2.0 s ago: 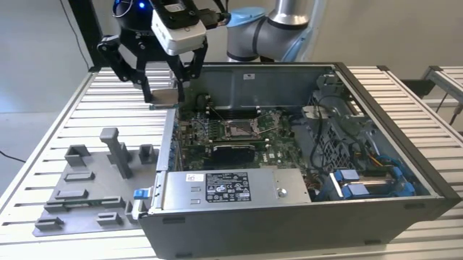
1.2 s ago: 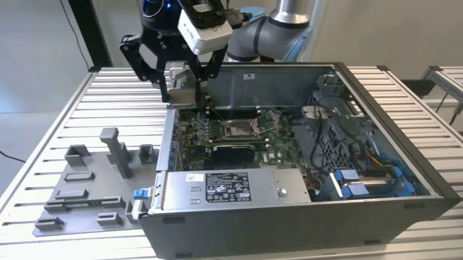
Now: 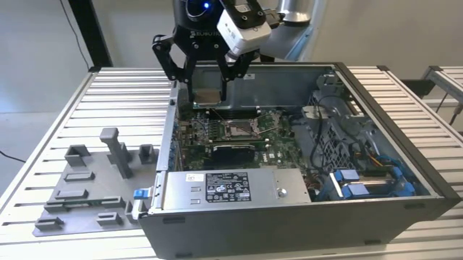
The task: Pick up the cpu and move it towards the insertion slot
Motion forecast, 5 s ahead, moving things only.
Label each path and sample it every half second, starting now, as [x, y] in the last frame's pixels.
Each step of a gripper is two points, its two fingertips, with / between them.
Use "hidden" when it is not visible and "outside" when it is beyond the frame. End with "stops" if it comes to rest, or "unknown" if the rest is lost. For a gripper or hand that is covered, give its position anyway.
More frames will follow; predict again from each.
square CPU chip: [207, 97] [217, 97] [224, 97] [228, 97] [232, 97] [235, 96] [237, 96] [237, 94] [237, 93] [237, 91] [236, 89]
gripper: [211, 102]/[211, 102] [221, 102]/[221, 102] [230, 102]/[230, 102] [237, 102]/[237, 102] [239, 102]/[239, 102] [239, 102]/[239, 102] [239, 102]/[239, 102] [239, 100]/[239, 100] [239, 97]/[239, 97] [238, 93]/[238, 93] [237, 91]/[237, 91]

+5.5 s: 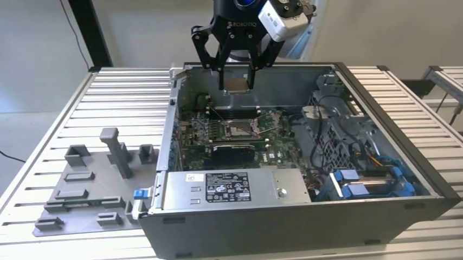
square CPU chip: [236, 87] [235, 85] [235, 83] [234, 79] [234, 77] [234, 75] [235, 74] [239, 74] [243, 73] stops
gripper: [237, 91]/[237, 91] [237, 90]/[237, 90] [237, 87]/[237, 87] [236, 84]/[236, 84] [235, 81]/[235, 81] [235, 79]/[235, 79] [236, 77]/[236, 77] [239, 78]/[239, 78] [243, 77]/[243, 77] [246, 77]/[246, 77] [249, 78]/[249, 78]

